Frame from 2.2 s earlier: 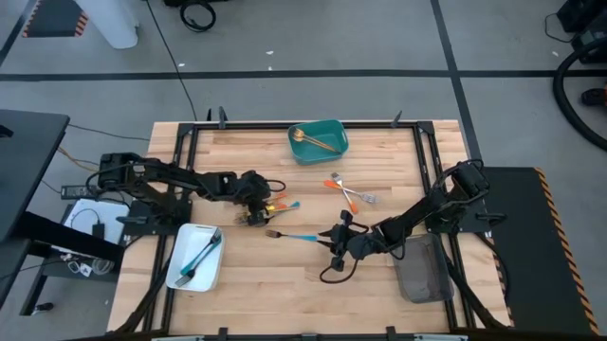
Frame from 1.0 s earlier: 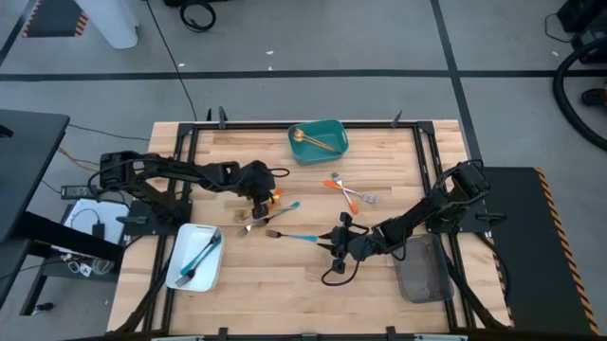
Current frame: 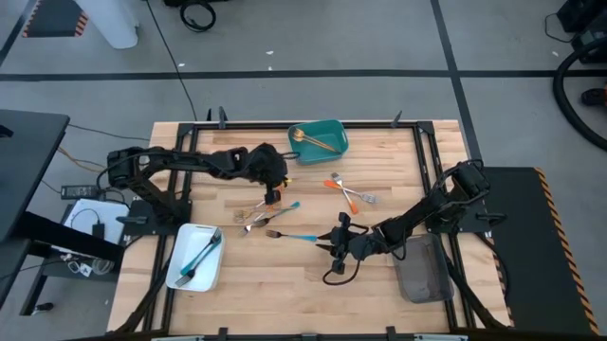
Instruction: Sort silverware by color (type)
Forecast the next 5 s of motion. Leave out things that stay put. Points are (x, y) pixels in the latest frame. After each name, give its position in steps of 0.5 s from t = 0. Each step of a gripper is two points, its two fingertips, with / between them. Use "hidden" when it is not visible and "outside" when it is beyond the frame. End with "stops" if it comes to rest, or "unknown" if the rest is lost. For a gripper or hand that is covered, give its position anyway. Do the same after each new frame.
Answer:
gold fork: (271, 171) (290, 143) (306, 135) (318, 131) (320, 132) (321, 134) (320, 138) (320, 149) stops
robot's left gripper: (288, 181)/(288, 182) (297, 164)/(297, 164) (302, 145)/(302, 145) (312, 133)/(312, 134) (314, 132)/(314, 133) (315, 137)/(315, 138) (313, 140)/(313, 141) (312, 139)/(313, 143) (310, 134)/(312, 140) (312, 148)/(313, 156) (306, 156)/(307, 164)
robot's right gripper: (316, 245)/(317, 238) (316, 246)/(317, 240) (316, 246)/(317, 240) (316, 248)/(317, 242) (317, 251)/(318, 245) (317, 251)/(318, 245) (317, 252)/(318, 245) (317, 252)/(317, 245) (317, 251)/(318, 245) (321, 250)/(323, 244) (336, 221)/(338, 215)

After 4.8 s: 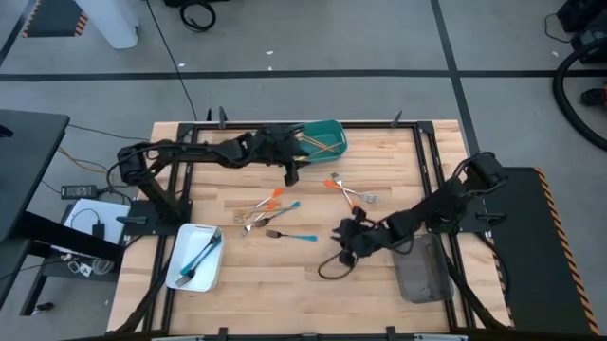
orange-handled fork: (350, 191) (350, 191) (350, 191) (350, 191) (350, 191) (350, 191) (351, 192) (352, 192) (353, 195) (353, 203) (352, 204)
robot's left gripper: (309, 155)/(310, 163) (300, 157)/(301, 166) (281, 167)/(281, 175) (268, 167)/(268, 176) (258, 170)/(257, 179) (254, 168)/(253, 177) (245, 175)/(245, 184) stops
robot's right gripper: (331, 237)/(333, 231) (341, 200)/(345, 195) (343, 198)/(347, 194) (345, 199)/(349, 196) (346, 203)/(350, 199) (346, 203)/(350, 199) (346, 205)/(350, 201) (347, 205)/(347, 204) stops

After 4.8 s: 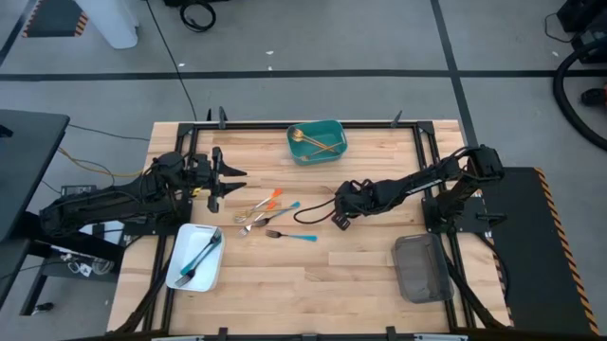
orange-handled fork: hidden (345, 212) (345, 212) (347, 208) (348, 208) (349, 210) (355, 212) (359, 218) (363, 226) (373, 232) (386, 243)
robot's left gripper: (247, 174)/(247, 183) (247, 174)/(247, 183) (247, 174)/(247, 182) (247, 174)/(246, 182) (247, 174)/(247, 182) (247, 174)/(247, 182) (247, 174)/(247, 182) (247, 172)/(247, 181) (243, 159)/(244, 169) (237, 154)/(240, 164) (230, 147)/(234, 157)
robot's right gripper: (344, 205)/(345, 203) (340, 203)/(341, 202) (336, 208)/(341, 202) (337, 207)/(338, 206) (337, 206)/(337, 206) (337, 208)/(338, 207) (344, 205)/(344, 204) (351, 210)/(351, 210) (355, 223)/(355, 222) (364, 225)/(364, 225) (377, 241)/(377, 240)

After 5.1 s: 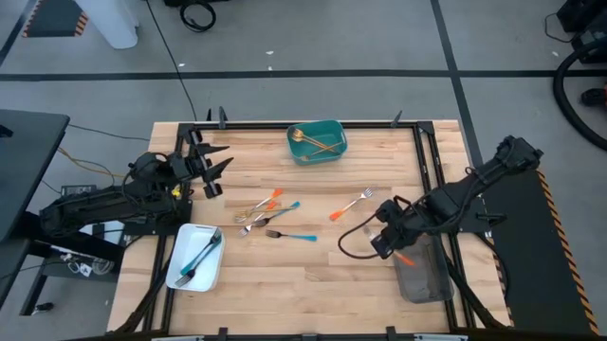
orange-handled fork: (389, 245) (413, 252) (425, 262) (425, 260) (419, 262) (418, 262) (417, 267) (414, 270) stops
robot's left gripper: (229, 147)/(233, 157) (229, 146)/(233, 156) (229, 146)/(233, 156) (229, 146)/(233, 156) (229, 146)/(233, 156) (229, 146)/(233, 156) (229, 146)/(233, 156) (229, 146)/(233, 156) (229, 147)/(233, 157) (235, 148)/(238, 158) (241, 154)/(243, 163)
robot's right gripper: (381, 242)/(381, 242) (407, 248)/(408, 248) (422, 260)/(422, 260) (420, 257)/(421, 257) (414, 260)/(414, 260) (410, 258)/(411, 258) (408, 259)/(410, 258) (408, 262)/(411, 260) (409, 268)/(413, 266) (412, 265)/(415, 263) (408, 245)/(411, 243)

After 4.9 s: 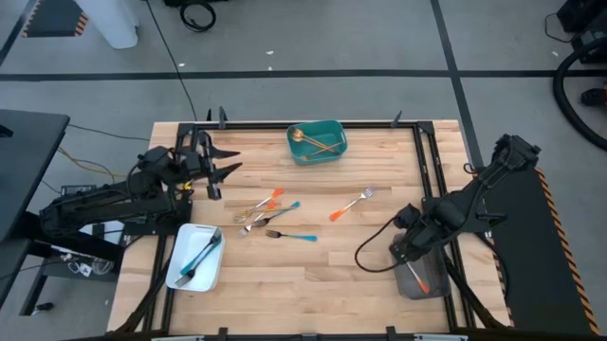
robot's left gripper: (240, 153)/(242, 162) (244, 161)/(245, 170) (247, 176)/(247, 185) (247, 195)/(246, 203) (246, 205)/(244, 213) (244, 211)/(242, 219) (246, 205)/(244, 214) stops
robot's right gripper: (409, 249)/(412, 247) (402, 235)/(405, 232) (394, 221)/(397, 219) (386, 210)/(388, 207) (377, 209)/(379, 206) (356, 203)/(357, 199) (345, 203)/(345, 199) (344, 204)/(343, 197) (357, 203)/(355, 196) (364, 200)/(361, 193) (365, 203)/(363, 196)

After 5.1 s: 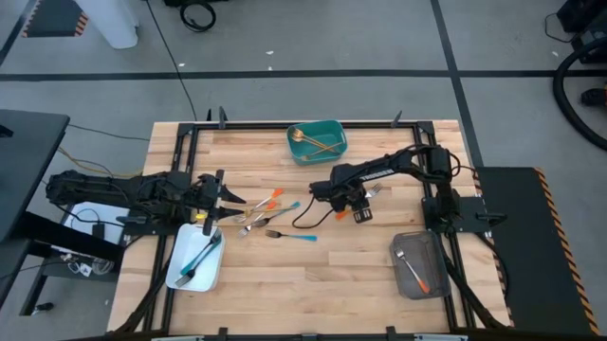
orange-handled fork: (358, 202) (358, 203) (360, 204) (363, 205) (362, 203) (360, 204) (357, 207) (354, 209) (355, 216) (371, 240) hidden
robot's left gripper: (246, 203)/(244, 211) (246, 203)/(244, 211) (246, 203)/(244, 211) (246, 203)/(244, 211) (246, 200)/(245, 209) (242, 166)/(245, 176) (221, 146)/(226, 156) (220, 135)/(227, 145) (232, 131)/(238, 140) (242, 131)/(247, 140) (241, 127)/(247, 137)
robot's right gripper: (364, 204)/(361, 197) (360, 207)/(358, 202) (359, 207)/(359, 206) (362, 208)/(362, 207) (359, 204)/(359, 203) (356, 204)/(356, 203) (354, 208)/(354, 208) (350, 213)/(350, 212) (356, 223)/(356, 223) (370, 248)/(371, 247) (396, 262)/(397, 261)

